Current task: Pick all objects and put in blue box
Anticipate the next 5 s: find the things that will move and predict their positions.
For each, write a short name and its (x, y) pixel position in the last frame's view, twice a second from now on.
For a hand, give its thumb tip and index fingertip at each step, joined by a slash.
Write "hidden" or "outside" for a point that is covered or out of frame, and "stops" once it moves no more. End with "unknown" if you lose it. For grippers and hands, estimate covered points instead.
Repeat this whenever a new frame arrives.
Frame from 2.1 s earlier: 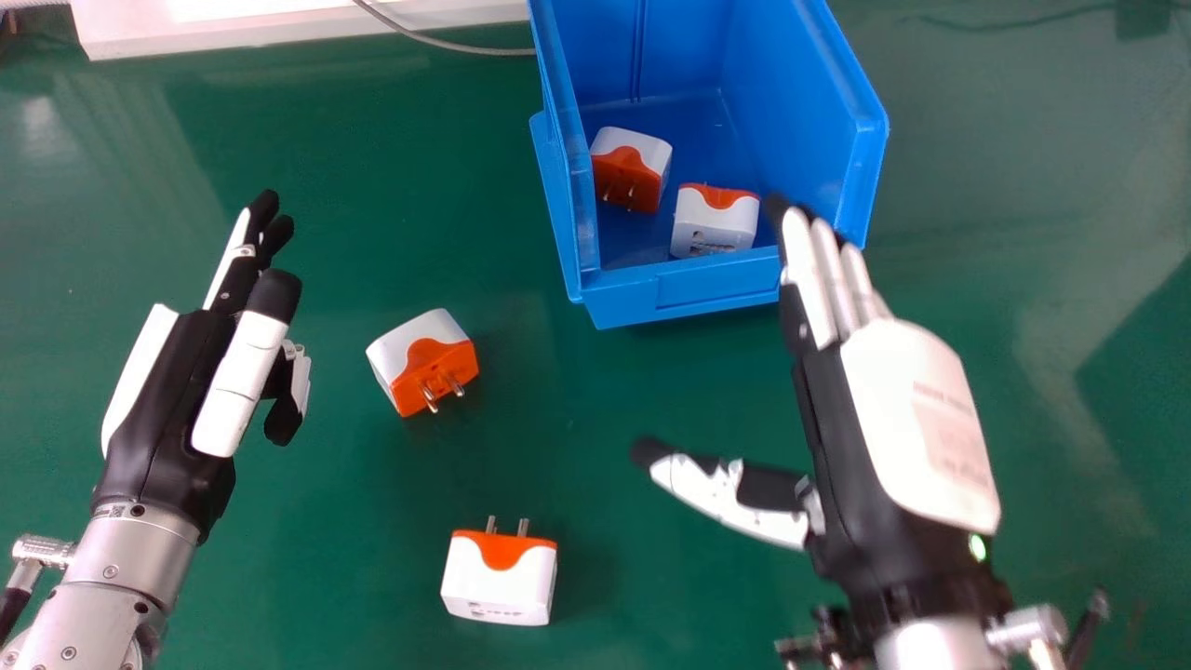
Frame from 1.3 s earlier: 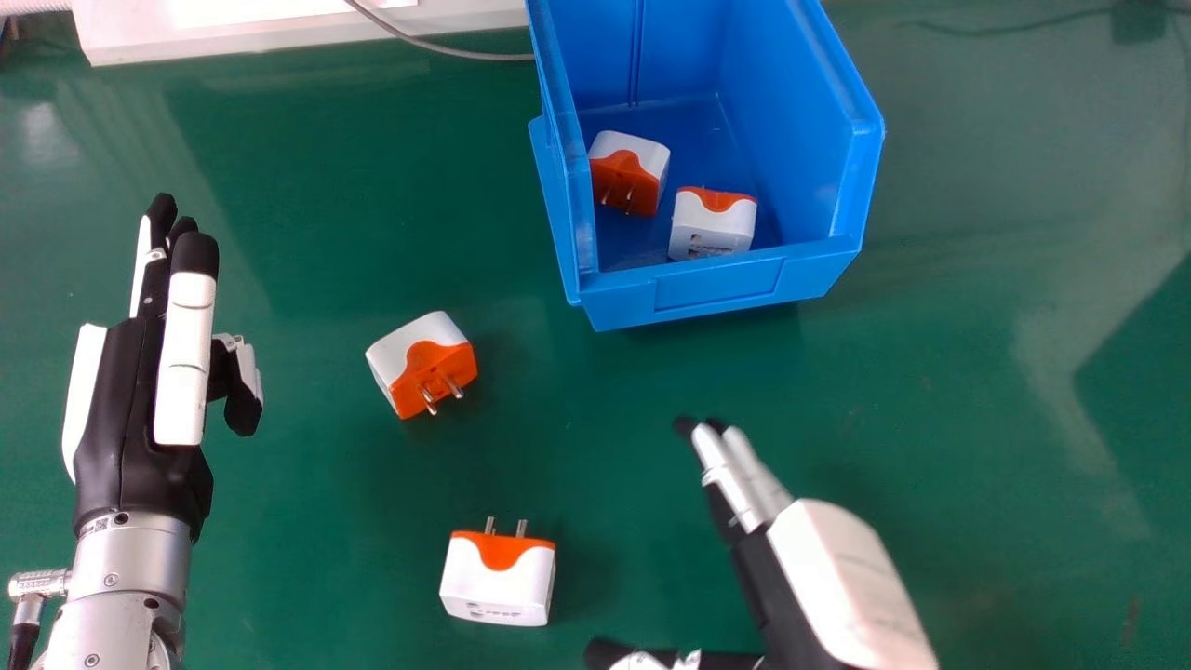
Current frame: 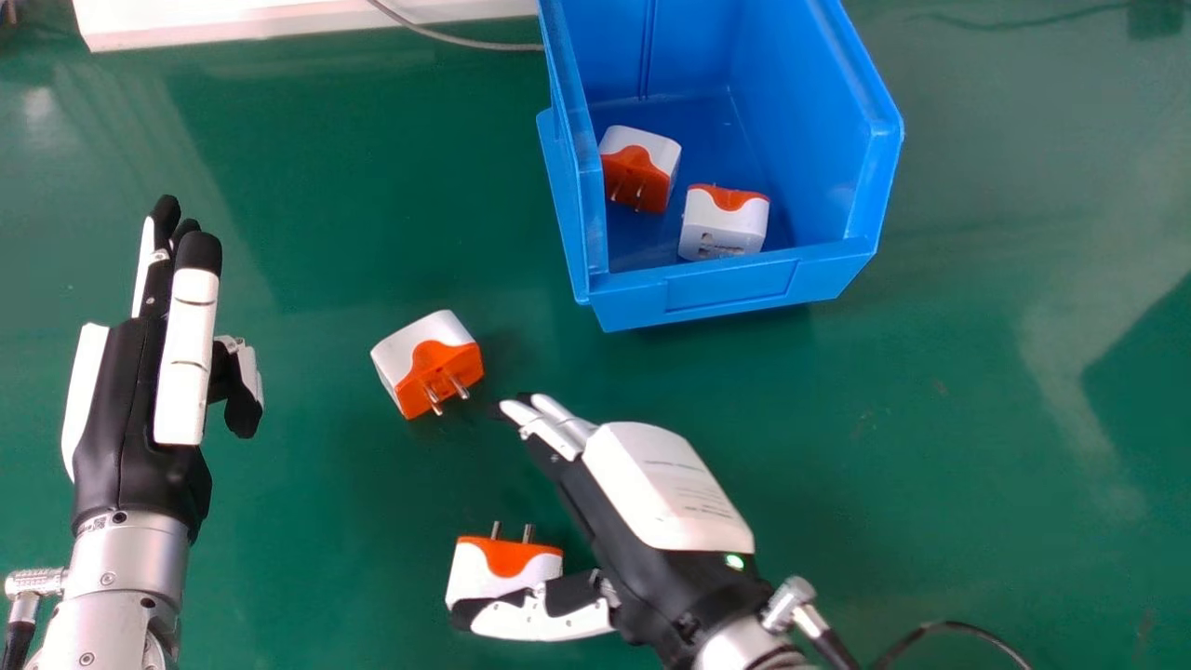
white and orange plug adapter: (499, 577) (499, 577) (499, 577) (499, 577) (500, 575) (505, 574) (506, 573) (506, 573) (507, 571) (519, 559) (533, 555)
left robot hand: (201, 242)/(167, 203) (203, 242)/(169, 205) (204, 237)/(170, 200) (207, 233)/(175, 196) (208, 231)/(177, 194) (208, 226)/(177, 189) (204, 218)/(174, 181) (199, 210)/(170, 173) (186, 197)/(155, 159) (155, 194)/(120, 154) (146, 197)/(99, 150)
right robot hand: (460, 612)/(499, 409) (439, 620)/(465, 415) (443, 637)/(457, 436) (442, 632)/(448, 437) (441, 612)/(448, 433) (444, 626)/(463, 454) (467, 635)/(473, 474) (495, 641)/(480, 492) (527, 632)/(501, 508) (548, 611)/(510, 497) (559, 610)/(527, 495)

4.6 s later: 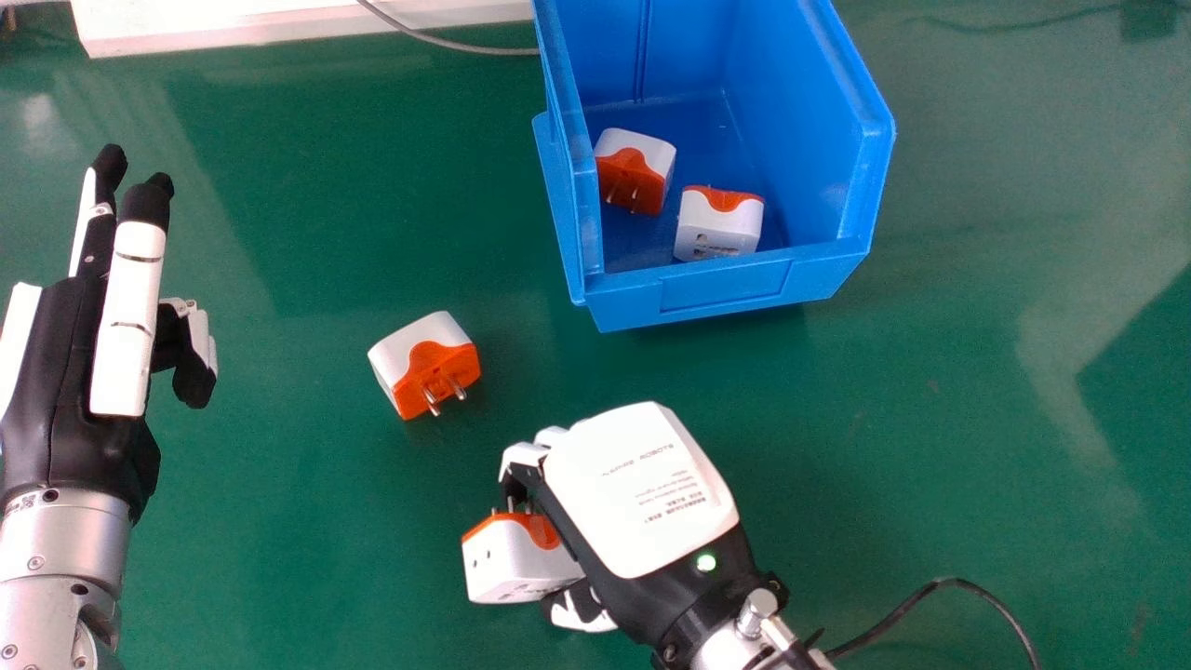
white and orange plug adapter: (521, 557) (536, 555) (536, 527) (569, 506) (568, 502) (568, 502) (568, 502) (568, 502) (568, 502) (571, 507) (581, 519)
left robot hand: (149, 194)/(114, 153) (145, 197)/(95, 149) (151, 212)/(104, 155) (171, 222)/(119, 153) (177, 225)/(125, 155) (179, 227)/(125, 155) (181, 227)/(126, 151) (181, 229)/(128, 151) (182, 231)/(129, 151) (184, 235)/(132, 152) (189, 241)/(135, 156)
right robot hand: (553, 607)/(512, 495) (560, 610)/(530, 495) (545, 584)/(540, 467) (566, 540)/(568, 423) (571, 502)/(575, 385) (573, 502)/(579, 391) (583, 596)/(569, 454) (588, 604)/(542, 450) (594, 613)/(514, 446) (604, 614)/(509, 449) (622, 603)/(541, 466)

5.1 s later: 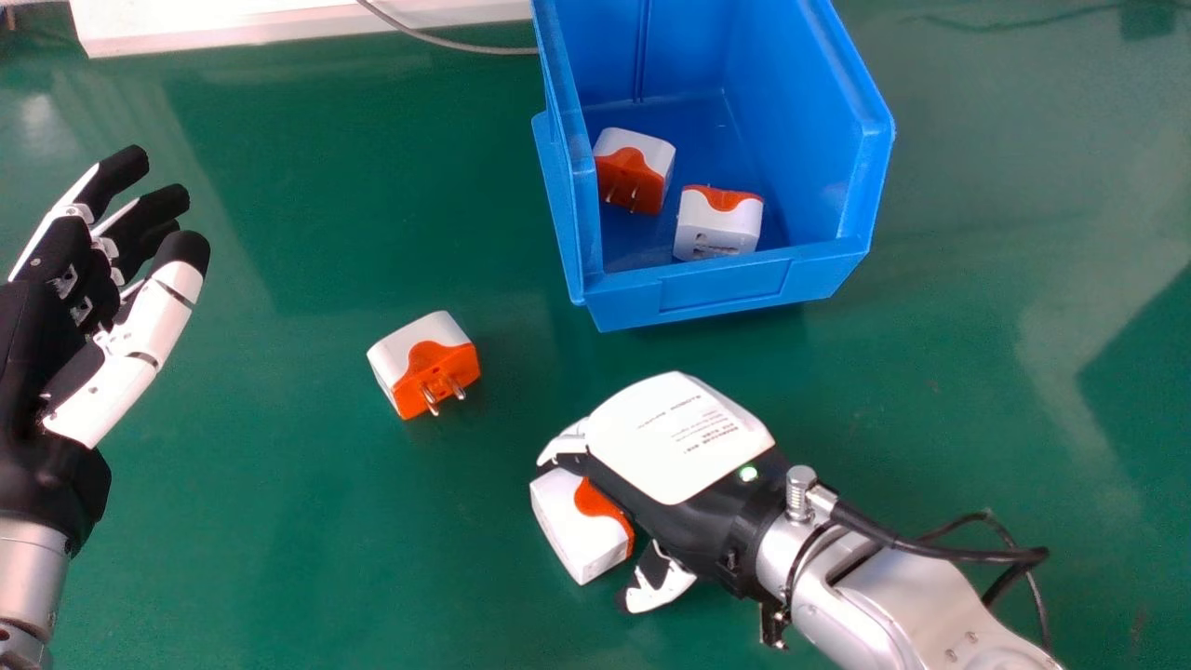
white and orange plug adapter: (583, 521) (583, 520) (583, 519) (582, 517) (588, 517) (591, 511) (600, 485) (626, 423) (667, 292) (705, 164) (711, 122)
left robot hand: (190, 242)/(136, 156) (190, 242)/(135, 156) (190, 242)/(134, 156) (192, 238)/(137, 154) (191, 233)/(140, 151) (190, 229)/(142, 150) (189, 228)/(143, 151) (192, 226)/(145, 149) (194, 236)/(146, 158) (195, 247)/(145, 166) (195, 267)/(142, 184)
right robot hand: (625, 601)/(547, 469) (621, 590)/(543, 464) (616, 579)/(540, 460) (610, 577)/(548, 460) (610, 577)/(558, 459) (611, 573)/(564, 452) (616, 553)/(579, 418) (631, 502)/(613, 350) (663, 376)/(657, 216) (693, 252)/(700, 86) (707, 201)/(707, 47)

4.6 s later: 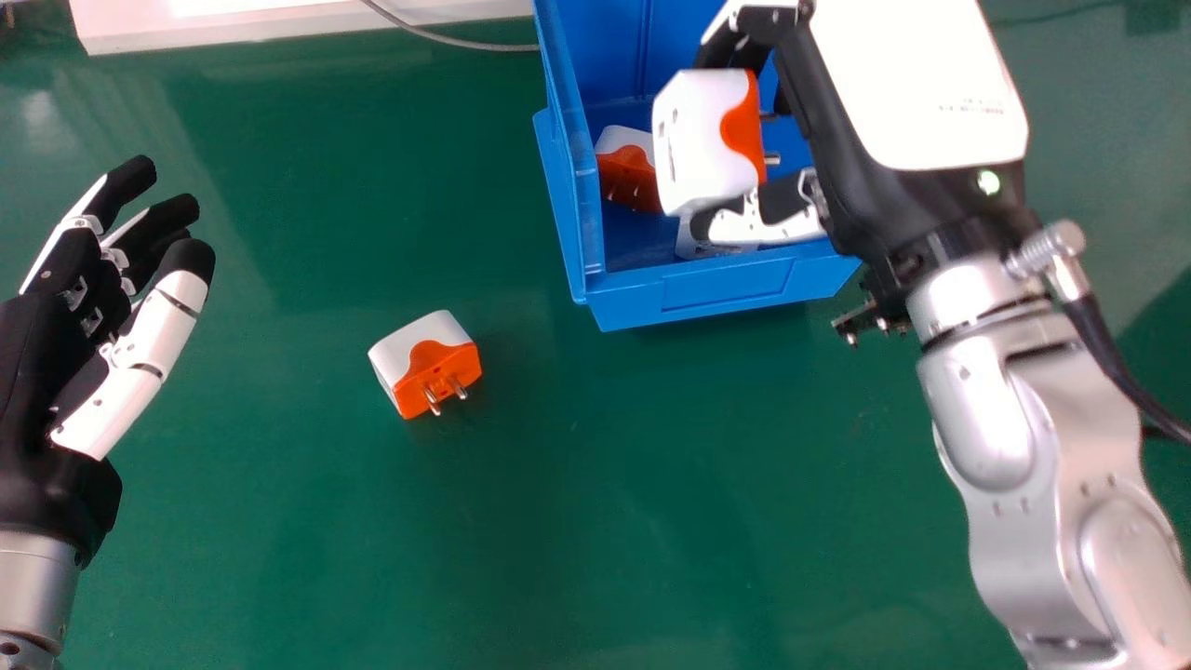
white and orange plug adapter: (709, 141) (711, 118) (715, 93) (726, 111) (719, 132) (714, 136) stops
left robot hand: (195, 249)/(143, 167) (194, 271)/(141, 188) (193, 292)/(139, 208) (198, 303)/(142, 218) (205, 303)/(156, 216) (208, 296)/(166, 212) (205, 292)/(166, 213) (194, 292)/(153, 216) (197, 337)/(153, 257) (190, 350)/(160, 279) (181, 328)/(167, 268)
right robot hand: (698, 227)/(709, 63) (709, 194)/(707, 43) (723, 162)/(707, 21) (737, 174)/(716, 44) (729, 170)/(717, 24) (704, 156)/(721, 6) (686, 145)/(744, 0) (670, 127)/(782, 0) (642, 287)/(796, 0) (556, 478)/(659, 186) (413, 610)/(428, 305)

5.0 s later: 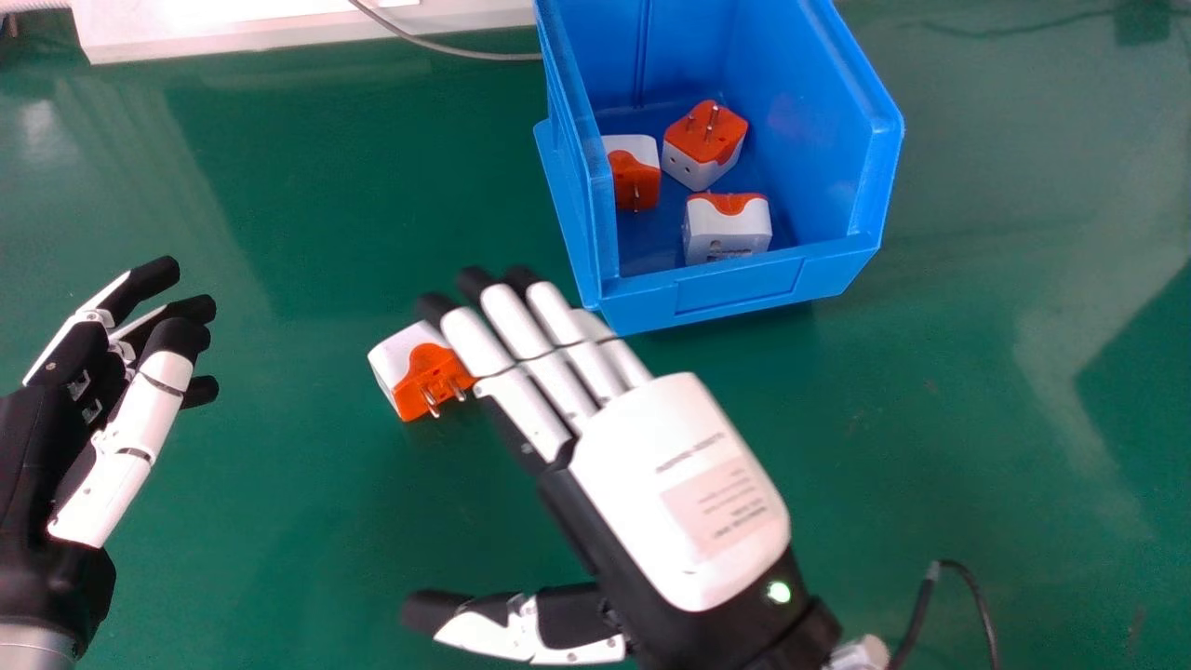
left robot hand: (181, 328)/(167, 268) (166, 316)/(179, 268) (168, 312)/(189, 264) (171, 307)/(199, 261) (181, 307)/(215, 265) (184, 307)/(221, 266) (190, 306)/(225, 266) (204, 306)/(235, 266) (210, 304)/(244, 265) (217, 301)/(252, 264) (230, 301)/(262, 264)
right robot hand: (413, 610)/(428, 305) (396, 573)/(341, 313) (444, 516)/(362, 304) (491, 460)/(383, 296) (503, 441)/(398, 304) (493, 432)/(393, 304) (481, 431)/(386, 306) (489, 434)/(396, 318) (488, 432)/(396, 321) (484, 430)/(395, 322) (478, 431)/(385, 324)

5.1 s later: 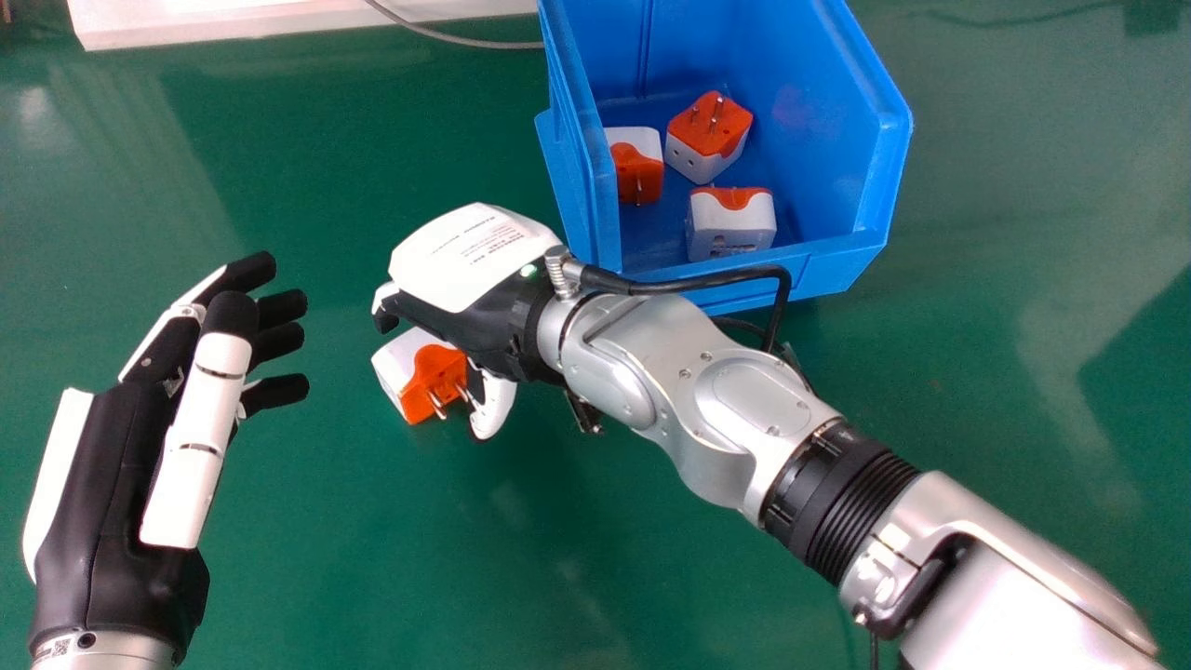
left robot hand: (233, 301)/(264, 264) (238, 303)/(267, 266) (253, 304)/(280, 267) (262, 307)/(292, 271) (262, 305)/(294, 269) (262, 304)/(296, 267) (256, 297)/(288, 260) (256, 300)/(285, 265) (254, 328)/(280, 287) (256, 362)/(281, 309) (268, 380)/(288, 320)
right robot hand: (476, 432)/(383, 324) (474, 437)/(381, 333) (472, 437)/(380, 334) (459, 436)/(376, 329) (453, 431)/(385, 336) (448, 425)/(395, 343) (433, 395)/(383, 312) (427, 363)/(384, 284) (445, 406)/(364, 281) (456, 456)/(332, 263) (485, 464)/(350, 293)

